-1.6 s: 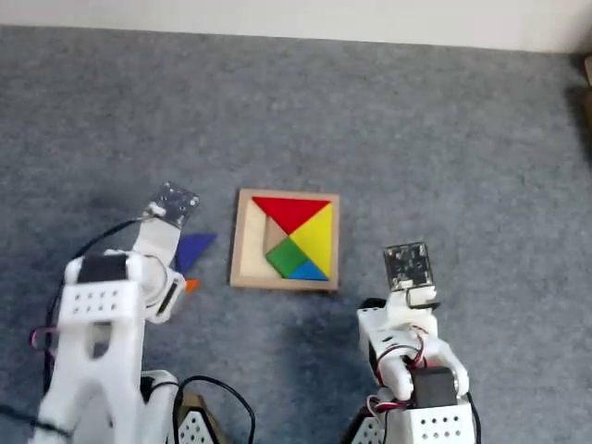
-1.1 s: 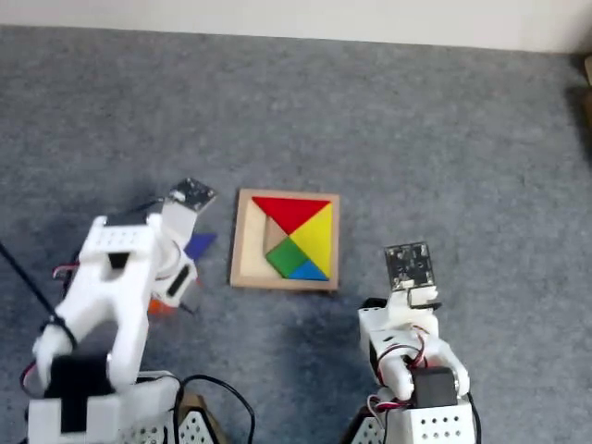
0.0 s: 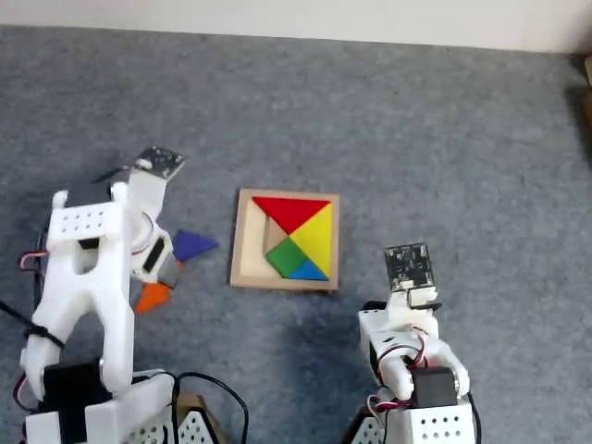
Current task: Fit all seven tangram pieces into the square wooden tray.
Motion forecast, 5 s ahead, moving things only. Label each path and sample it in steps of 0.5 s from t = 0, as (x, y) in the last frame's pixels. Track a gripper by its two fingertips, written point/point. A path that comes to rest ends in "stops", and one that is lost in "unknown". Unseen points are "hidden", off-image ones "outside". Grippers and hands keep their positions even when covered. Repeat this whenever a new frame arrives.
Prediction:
orange parallelogram piece: (157, 287) (155, 288) (153, 290) (160, 276) (219, 247) (260, 226) (269, 223) (268, 224) (259, 226) stops
left gripper: (140, 274)/(169, 288) (142, 278)/(166, 289) (145, 282)/(162, 290) (153, 268)/(169, 276) (212, 238)/(228, 246) (253, 218)/(269, 225) (262, 214)/(278, 219) (260, 211)/(278, 216) (251, 206)/(272, 211) (213, 205)/(236, 213) (178, 213)/(205, 229)

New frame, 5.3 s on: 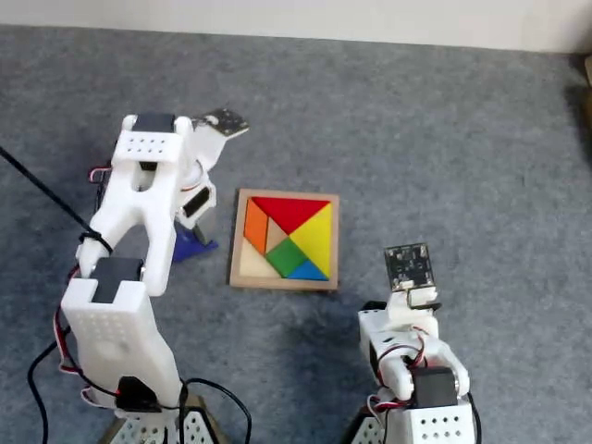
purple triangle piece: (187, 246) (187, 246) (186, 243) (184, 239) (202, 231) (241, 240) (266, 249) (270, 253) (273, 256) stops
left gripper: (177, 222)/(206, 244) (172, 227)/(198, 250) (175, 230)/(198, 254) (180, 233)/(194, 250) (199, 223)/(210, 235) (235, 234)/(249, 236) (257, 246)/(274, 240) (260, 249)/(277, 242) (260, 248)/(284, 241) (258, 244)/(287, 234) (245, 260)/(274, 247)

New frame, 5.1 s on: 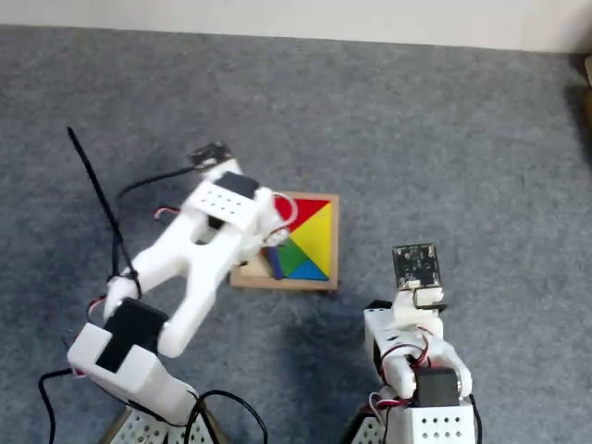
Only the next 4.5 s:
purple triangle piece: (274, 257) (255, 263) stops
left gripper: (241, 264)/(271, 251) (230, 260)/(269, 245) (228, 246)/(260, 235) (213, 253)/(247, 243) (199, 259)/(230, 250) (184, 263)/(208, 255) (170, 267)/(186, 260) (174, 293)/(185, 293) (176, 302)/(186, 303) (176, 302)/(186, 304)

